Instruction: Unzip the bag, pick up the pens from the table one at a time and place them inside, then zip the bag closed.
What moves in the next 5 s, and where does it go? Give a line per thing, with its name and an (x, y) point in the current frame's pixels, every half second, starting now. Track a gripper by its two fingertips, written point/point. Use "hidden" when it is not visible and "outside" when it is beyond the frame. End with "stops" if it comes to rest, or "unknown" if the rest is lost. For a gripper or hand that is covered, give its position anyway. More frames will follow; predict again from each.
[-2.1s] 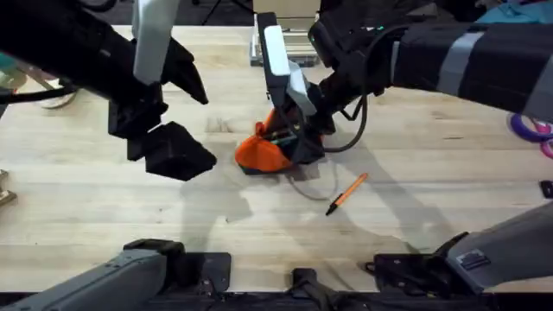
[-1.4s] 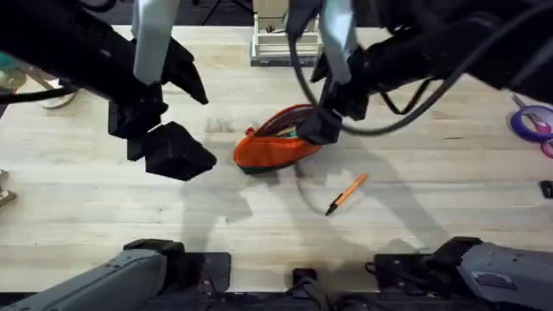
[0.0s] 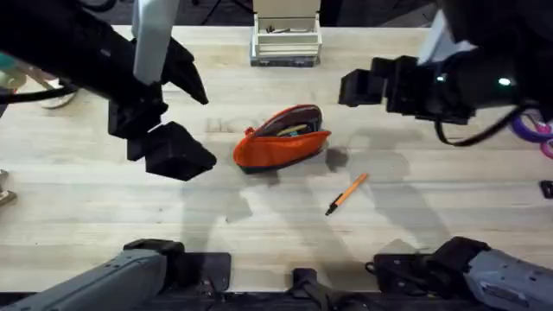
orange pen with black clip: (347, 194) (347, 194) (347, 194) (347, 194) (347, 194) (347, 194) (346, 194) (342, 191) (340, 164) (335, 139) (327, 125)
robot's right gripper: (354, 99)/(404, 108) (371, 120)/(419, 137) (372, 146)/(413, 171) (357, 157)/(393, 183) (346, 165)/(382, 190) (337, 162)/(370, 187) (343, 167)/(368, 189) (356, 178)/(356, 178) (360, 148)/(360, 148) (356, 115)/(356, 115) (351, 104)/(352, 104)

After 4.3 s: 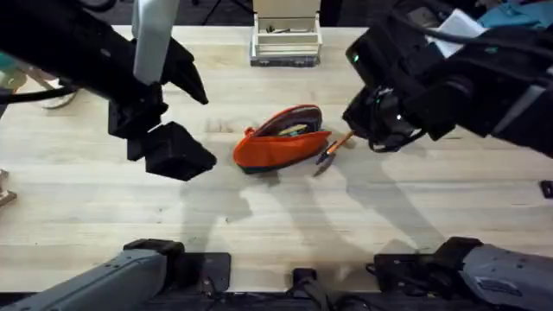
orange pen with black clip: (339, 144) (331, 130) (319, 120) (299, 124) (284, 127) stops
robot's left gripper: (209, 101)/(220, 153) (209, 101)/(220, 153) (209, 101)/(220, 153) (209, 101)/(220, 153) (209, 101)/(220, 153) (209, 101)/(220, 153) (209, 101)/(220, 153) (208, 93)/(217, 145) (203, 113)/(207, 160) (207, 118)/(211, 163) (203, 128)/(209, 167)
robot's right gripper: (358, 127)/(358, 127) (354, 107)/(354, 107) (343, 107)/(343, 107) (322, 109)/(322, 109) (295, 122)/(295, 123) (282, 103)/(303, 137) (279, 99)/(306, 130) (277, 79)/(318, 96) (280, 72)/(324, 80) (263, 85)/(304, 73) (254, 97)/(291, 77)

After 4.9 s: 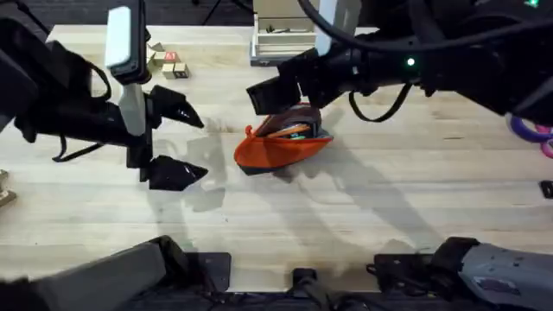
robot's left gripper: (203, 125)/(209, 166) (208, 132)/(212, 167) (208, 132)/(212, 167) (208, 132)/(212, 167) (208, 132)/(212, 167) (208, 132)/(212, 167) (208, 132)/(212, 167) (208, 132)/(212, 167) (209, 132)/(213, 167) (213, 125)/(218, 159) (220, 118)/(225, 154)
robot's right gripper: (256, 94)/(294, 76) (241, 94)/(278, 71) (223, 123)/(257, 98) (225, 134)/(256, 111) (229, 135)/(257, 110) (233, 140)/(256, 119) (241, 137)/(248, 131) (243, 135)/(243, 135) (243, 130)/(243, 130) (241, 119)/(241, 119) (242, 116)/(242, 116)

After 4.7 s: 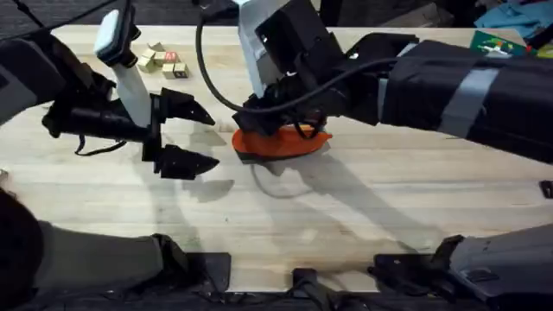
robot's left gripper: (214, 122)/(219, 156) (225, 117)/(229, 154) (241, 118)/(243, 154) (249, 124)/(250, 138) (250, 130)/(250, 131) (252, 128)/(252, 128) (252, 128)/(252, 128) (251, 128)/(251, 129) (253, 130)/(253, 130) stops
robot's right gripper: (242, 116)/(242, 116) (242, 116)/(242, 116) (242, 116)/(242, 116) (242, 116)/(242, 116) (242, 116)/(242, 116) (255, 111)/(256, 111) (270, 108)/(270, 108) (299, 100)/(299, 100) (335, 96)/(335, 96) (338, 108)/(339, 108) (337, 102)/(358, 101)

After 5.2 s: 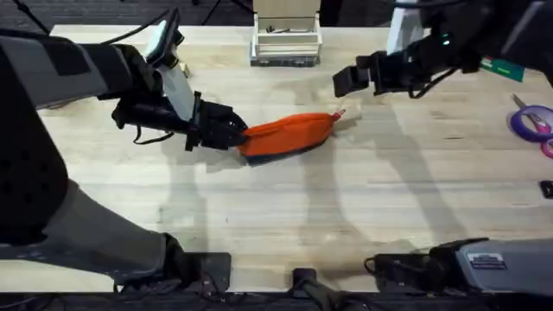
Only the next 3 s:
robot's left gripper: (250, 133)/(250, 133) (250, 133)/(250, 133) (250, 116)/(252, 148) (243, 113)/(246, 142) (233, 100)/(235, 131) (216, 78)/(222, 109) (207, 54)/(218, 96)
robot's right gripper: (339, 92)/(374, 90) (352, 76)/(391, 73) (353, 76)/(392, 73) (362, 74)/(404, 65) (365, 71)/(408, 61) stops

